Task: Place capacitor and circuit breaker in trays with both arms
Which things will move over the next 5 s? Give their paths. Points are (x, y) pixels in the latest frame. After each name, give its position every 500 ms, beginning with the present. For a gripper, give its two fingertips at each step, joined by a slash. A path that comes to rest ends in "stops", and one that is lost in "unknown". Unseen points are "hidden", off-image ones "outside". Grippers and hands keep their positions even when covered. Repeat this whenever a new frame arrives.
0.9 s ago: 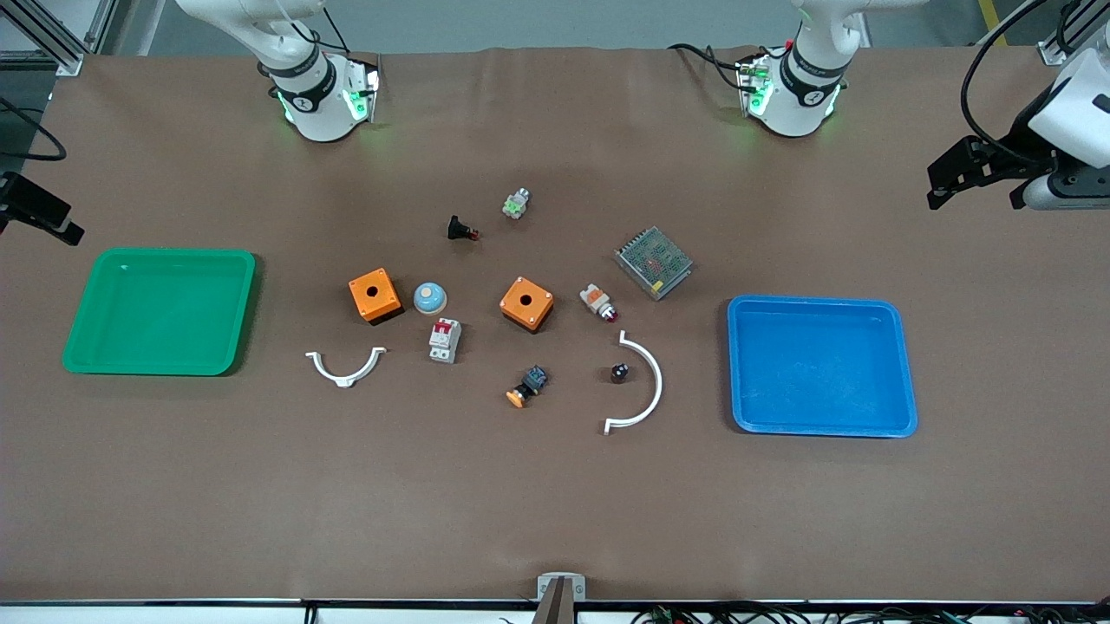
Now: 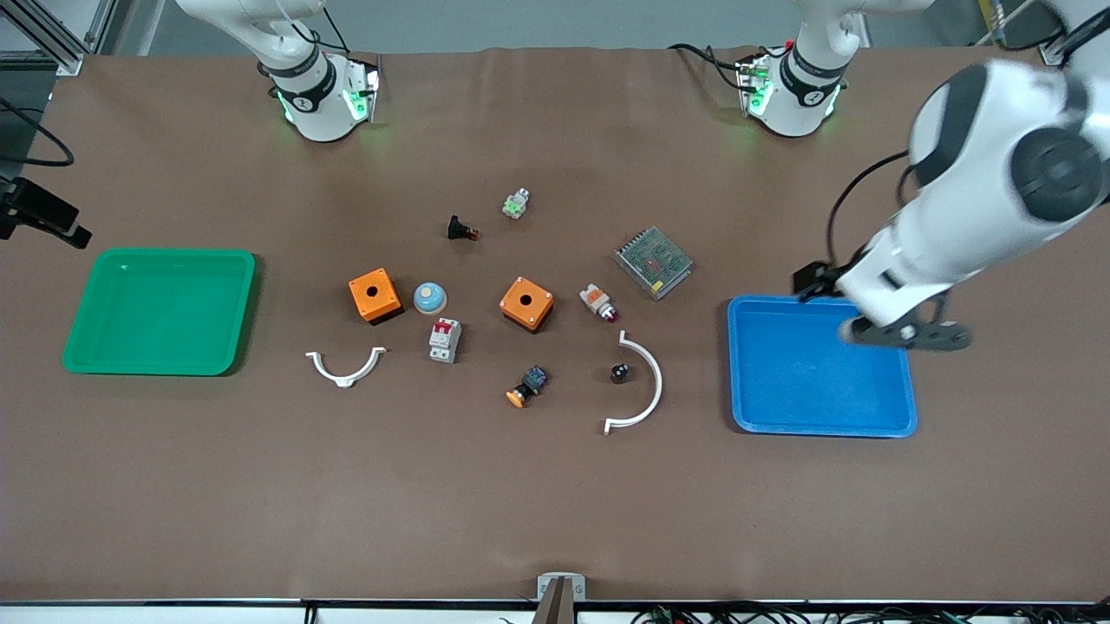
small black capacitor: (619, 373) (619, 373) hidden hidden hidden hidden (679, 391) (770, 382) (806, 376) (819, 371) (819, 371)
white and red circuit breaker: (444, 340) (444, 340) (444, 340) (444, 340) (444, 340) (444, 340) (444, 340) (440, 338) (377, 321) (186, 299) (124, 317)
robot's left gripper: (802, 299)/(866, 303) (671, 349)/(726, 347) (613, 365)/(649, 361) (602, 371)/(632, 366) (607, 372)/(631, 369) (616, 381)/(633, 378) (689, 401)/(707, 396) (777, 390)/(795, 386) (807, 380)/(824, 374) (815, 375)/(831, 369) (819, 382)/(857, 370)
robot's right gripper: (15, 233)/(86, 242) (114, 255)/(180, 257) (286, 279)/(343, 283) (382, 297)/(433, 304) (400, 325)/(448, 332) (410, 332)/(456, 339) (421, 334)/(463, 339) (433, 337)/(452, 339) (363, 310)/(385, 315) (140, 290)/(165, 294) (75, 310)/(96, 312)

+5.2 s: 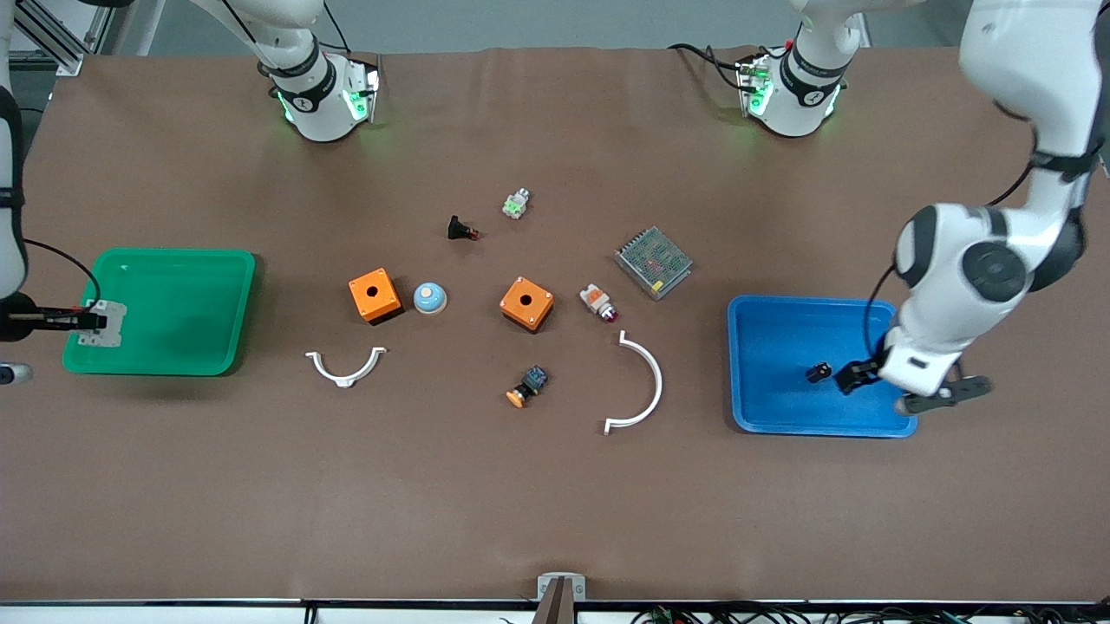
white and red circuit breaker: (102, 324) (134, 323) (153, 322) stops
robot's left gripper: (852, 391)/(901, 378) (935, 327)/(1007, 317) (952, 247)/(1032, 244) (948, 211)/(1026, 211) (928, 202)/(1006, 200) (939, 191)/(1018, 188) stops
robot's right gripper: (82, 321)/(103, 322) (124, 323)/(143, 324) (127, 318)/(155, 320) (78, 289)/(128, 292) (119, 251)/(176, 258) (73, 236)/(138, 244) (7, 226)/(78, 236) outside/(66, 238) stops

